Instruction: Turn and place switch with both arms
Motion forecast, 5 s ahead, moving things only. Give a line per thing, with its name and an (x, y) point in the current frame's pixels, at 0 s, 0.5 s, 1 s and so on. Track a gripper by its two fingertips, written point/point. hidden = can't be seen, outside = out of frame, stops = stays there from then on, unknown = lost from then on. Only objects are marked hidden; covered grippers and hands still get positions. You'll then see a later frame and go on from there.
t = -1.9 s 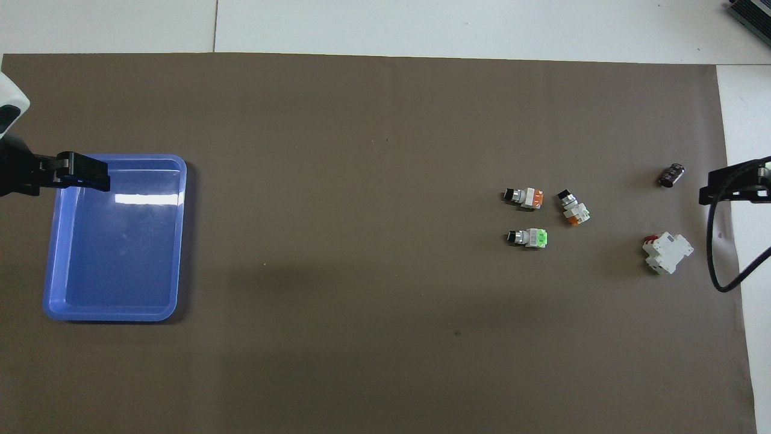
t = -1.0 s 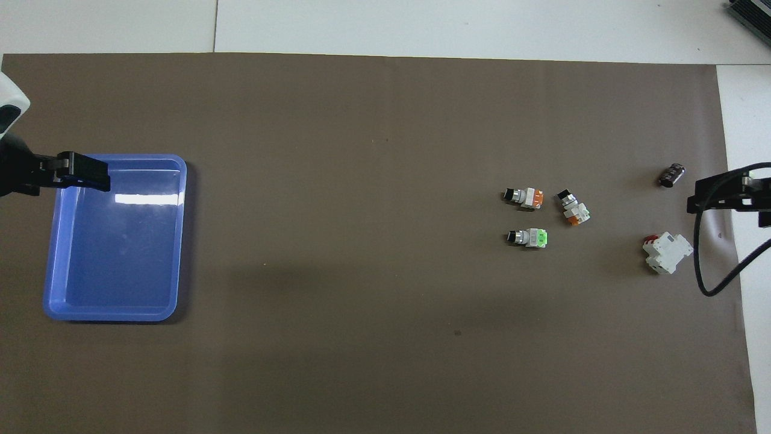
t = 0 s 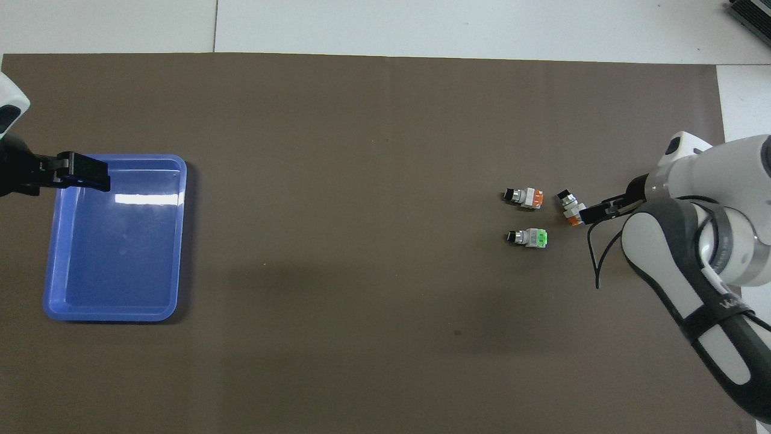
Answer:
selector switch with black knob and green-orange base: (573, 207) (573, 207) (573, 207) (573, 207) (551, 189) (498, 188) (409, 206) (347, 218) (297, 209) (287, 206) (287, 206)
robot's left gripper: (109, 184)/(43, 188) (109, 184)/(43, 188) (109, 184)/(43, 188) (109, 184)/(43, 188) (109, 184)/(43, 188) (109, 184)/(43, 188) (109, 184)/(43, 188) (110, 184)/(45, 188) (137, 177)/(78, 183) (184, 162)/(141, 174) (237, 168)/(199, 174)
robot's right gripper: (619, 200)/(580, 215) (595, 203)/(560, 220) (591, 209)/(559, 226) (580, 214)/(566, 221) (554, 193)/(546, 205) (509, 186)/(504, 200) (411, 204)/(408, 221) (342, 214)/(337, 231) (306, 203)/(299, 222) (297, 200)/(289, 219) (297, 201)/(289, 220)

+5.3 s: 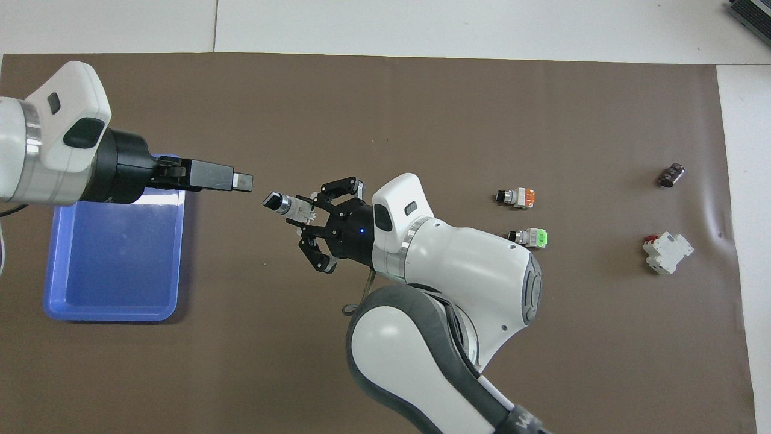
selector switch with black knob and green-orange base: (288, 206) (288, 205) (289, 207) (288, 211) (285, 214) (283, 216) stops
robot's left gripper: (250, 186)/(217, 183) (270, 195)/(249, 188) (282, 199)/(264, 191) (278, 202)/(269, 197) (275, 202)/(268, 199) (271, 207)/(267, 204) (271, 210)/(267, 207) (270, 211)/(265, 209) stops
robot's right gripper: (298, 200)/(290, 219) (298, 199)/(290, 218) (294, 202)/(286, 221) (294, 203)/(286, 222) (293, 205)/(286, 224) (291, 209)/(284, 228) stops

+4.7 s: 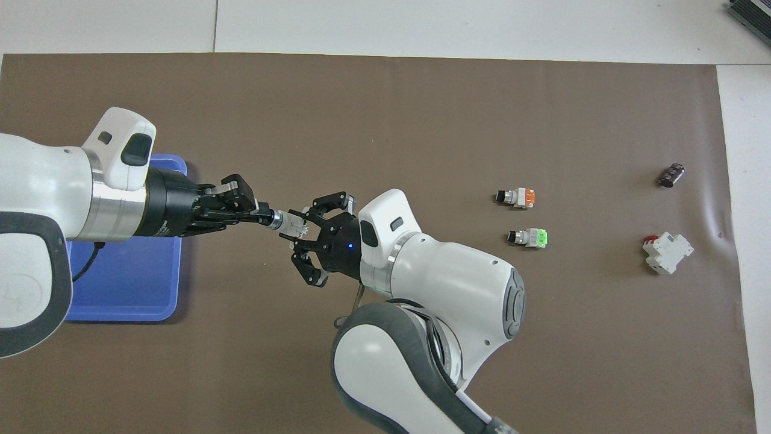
selector switch with black knob and green-orange base: (282, 221) (283, 221) (288, 218) (287, 218) (293, 220) (265, 211) (158, 200) (96, 225) (77, 227) stops
robot's left gripper: (268, 210)/(263, 213) (267, 209)/(264, 214) (269, 205)/(267, 211) (269, 204)/(267, 211) (279, 212)/(276, 219) (255, 200)/(253, 207) (135, 191)/(132, 196) (73, 221)/(68, 225) (66, 220)/(61, 222) (63, 226)/(59, 228) (69, 223)/(58, 229)
robot's right gripper: (290, 214)/(283, 232) (291, 213)/(284, 232) (294, 209)/(287, 228) (295, 209)/(287, 227) (300, 195)/(277, 238) (308, 189)/(279, 241) (375, 178)/(345, 229) (497, 129)/(470, 178) (592, 113)/(558, 157) (642, 132)/(595, 160) (710, 167)/(653, 177)

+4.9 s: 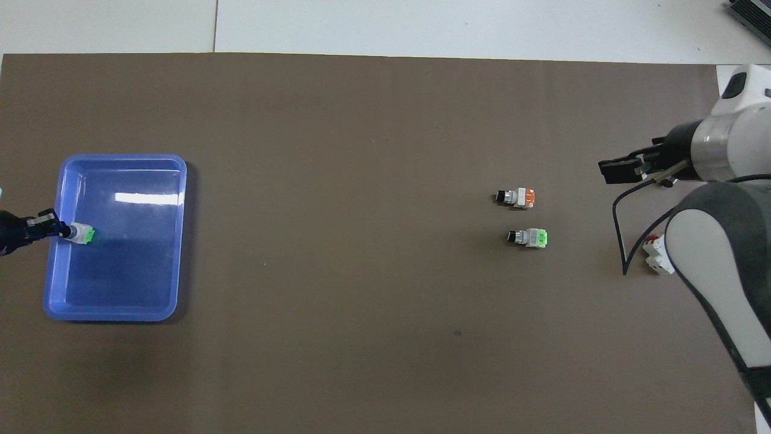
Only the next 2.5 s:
robot's left gripper: (68, 225)/(59, 229) (64, 187)/(35, 199) (114, 157)/(80, 161) (109, 170)/(70, 171) (70, 204)/(21, 206) (59, 190)/outside
robot's right gripper: (704, 163)/(648, 175) outside/(717, 191) outside/(747, 207) outside/(740, 218) outside/(739, 216) outside/(717, 219)

